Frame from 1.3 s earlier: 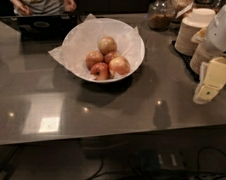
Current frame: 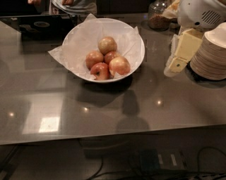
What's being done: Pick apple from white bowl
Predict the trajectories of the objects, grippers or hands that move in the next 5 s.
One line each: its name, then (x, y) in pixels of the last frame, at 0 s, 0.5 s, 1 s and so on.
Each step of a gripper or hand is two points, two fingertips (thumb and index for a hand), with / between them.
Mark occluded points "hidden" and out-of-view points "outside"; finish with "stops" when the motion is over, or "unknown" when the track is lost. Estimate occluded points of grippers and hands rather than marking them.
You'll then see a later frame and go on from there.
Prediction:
robot gripper: (168, 74)/(163, 15) (159, 73)/(156, 19) (149, 72)/(149, 22) (139, 71)/(141, 27) (132, 69)/(133, 34) (125, 67)/(126, 40) (120, 66)/(121, 42) (119, 69)/(120, 46) (118, 73)/(119, 51) (117, 76)/(119, 54) (117, 76)/(119, 56)
human hand on the right: (63, 3)/(66, 5) (62, 7)/(65, 9) (61, 11)/(64, 14) (66, 14)/(69, 18) (84, 15)/(86, 19) (96, 16)/(98, 19) (96, 16)/(98, 19) (87, 16)/(89, 19) (70, 16)/(72, 19) (65, 16)/(68, 20) (67, 16)/(70, 20)

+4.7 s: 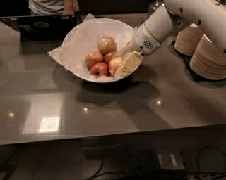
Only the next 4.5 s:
yellow-red apple: (119, 67) (119, 67) (119, 67) (119, 67) (118, 67) (119, 67) (120, 66) (118, 61) (113, 55) (107, 47)
robot gripper: (117, 77)/(119, 56) (117, 76)/(119, 56) (116, 76)/(119, 56) (114, 76)/(118, 58) (114, 77)/(118, 59) (114, 76)/(118, 58) (116, 75)/(120, 57) (116, 69)/(118, 52) (112, 62)/(114, 44) (107, 57)/(108, 37)
human hand on the right: (64, 17)/(67, 20) (68, 16)/(72, 20) (79, 17)/(81, 20) outside outside (78, 18)/(81, 21) (52, 4)/(54, 8) outside outside outside

